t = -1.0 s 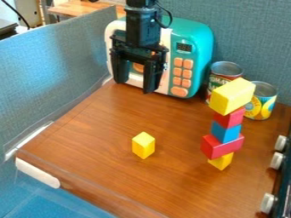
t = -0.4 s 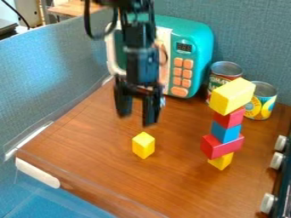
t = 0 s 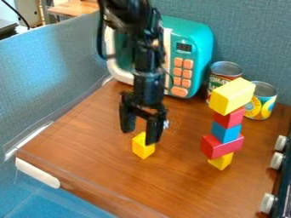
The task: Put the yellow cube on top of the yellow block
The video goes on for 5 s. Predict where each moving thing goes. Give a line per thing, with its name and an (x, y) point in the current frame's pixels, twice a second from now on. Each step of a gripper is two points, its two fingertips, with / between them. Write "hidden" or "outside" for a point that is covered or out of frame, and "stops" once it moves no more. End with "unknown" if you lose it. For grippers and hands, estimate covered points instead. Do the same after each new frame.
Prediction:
yellow cube: (143, 145) (144, 145) (145, 145) (149, 103) (170, 45) (208, 46) (219, 53) (230, 63) (237, 71) (237, 73) (237, 74)
black robot gripper: (127, 131)/(153, 143) (130, 142)/(153, 155) (135, 143)/(153, 151) (136, 102)/(156, 107) (155, 44)/(178, 49) (192, 43)/(213, 51) (205, 49)/(225, 59) (215, 58)/(235, 68) (223, 66)/(243, 76) (225, 69)/(244, 79) (224, 70)/(244, 81)

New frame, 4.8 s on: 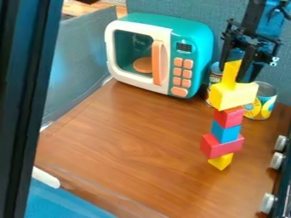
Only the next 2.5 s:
black robot gripper: (225, 70)/(244, 81) (224, 69)/(243, 80) (222, 68)/(241, 79) (220, 66)/(245, 80) (195, 47)/(224, 60) (171, 29)/(202, 40)

